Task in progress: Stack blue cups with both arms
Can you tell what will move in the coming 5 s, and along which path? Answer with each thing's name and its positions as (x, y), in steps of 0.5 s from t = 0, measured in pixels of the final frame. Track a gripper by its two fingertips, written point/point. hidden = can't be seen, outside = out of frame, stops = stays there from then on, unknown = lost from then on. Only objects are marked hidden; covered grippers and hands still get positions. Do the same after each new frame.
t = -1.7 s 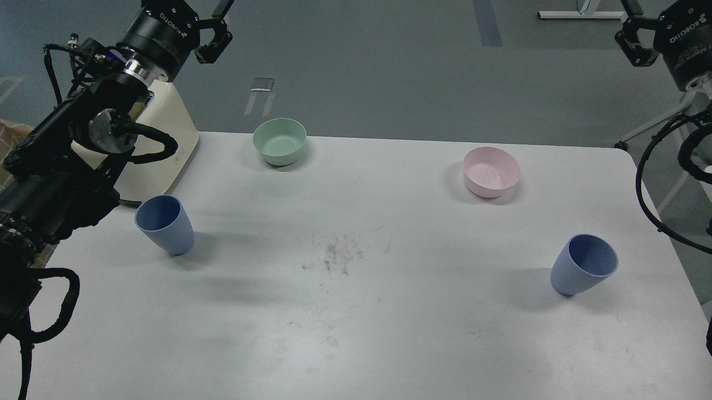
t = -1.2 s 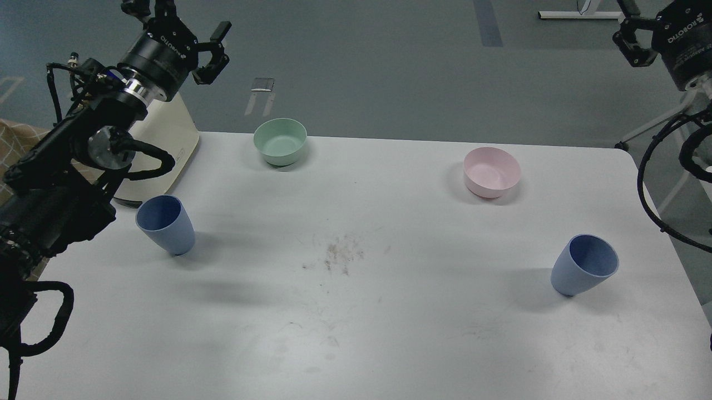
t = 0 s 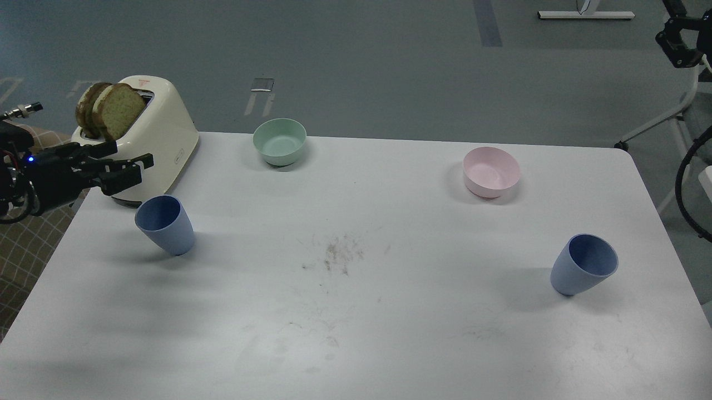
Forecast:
blue cup: (166, 224) (166, 224) (166, 224) (166, 224) (172, 212) (215, 162) (312, 196) (358, 233) (364, 240) stops
robot's left gripper: (152, 156)/(119, 144) (158, 189)/(131, 178) (161, 202)/(147, 196) (161, 205)/(152, 202) (158, 208)/(158, 208) (189, 144)/(189, 144) (354, 176)/(354, 176) (356, 217)/(356, 217) (368, 236)/(358, 211) (381, 215)/(364, 186) (350, 8)/(333, 34)

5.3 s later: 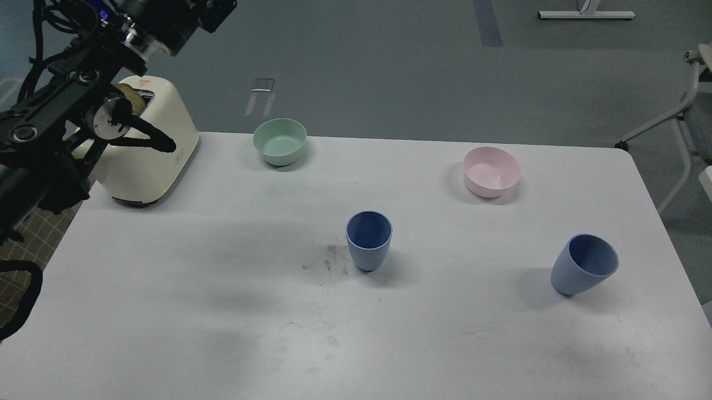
blue cup: (584, 264) (584, 264) (584, 264) (584, 264) (584, 264) (583, 261) (580, 250) (583, 106) (392, 125) (374, 186) (382, 204)
robot's left gripper: outside outside outside outside/(235, 7) outside/(238, 6) outside/(231, 1) outside outside outside/(242, 12) stops
robot's right gripper: outside outside outside (668, 190)/(706, 206) (616, 238)/(644, 245) (599, 239)/(619, 243) (609, 246)/(609, 246) (621, 90)/(621, 90) (409, 102)/(409, 102) (389, 164)/(389, 164) (398, 182)/(398, 182)

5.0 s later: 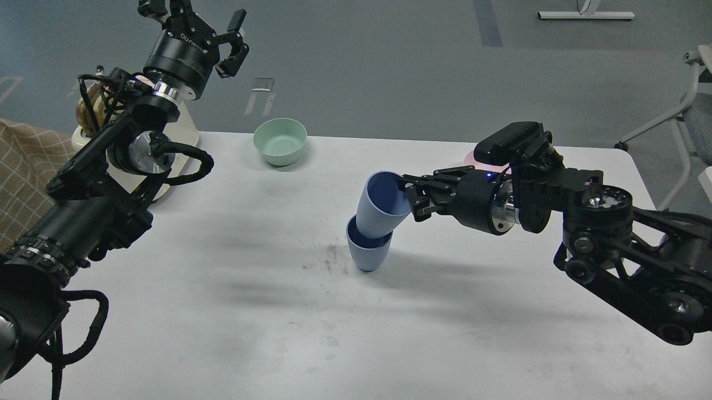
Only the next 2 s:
blue cup: (383, 204) (365, 220) (369, 230) (364, 228) (373, 226)
robot's right gripper: (397, 182)/(398, 182) (386, 190)/(399, 183) (382, 106)/(425, 98) outside outside

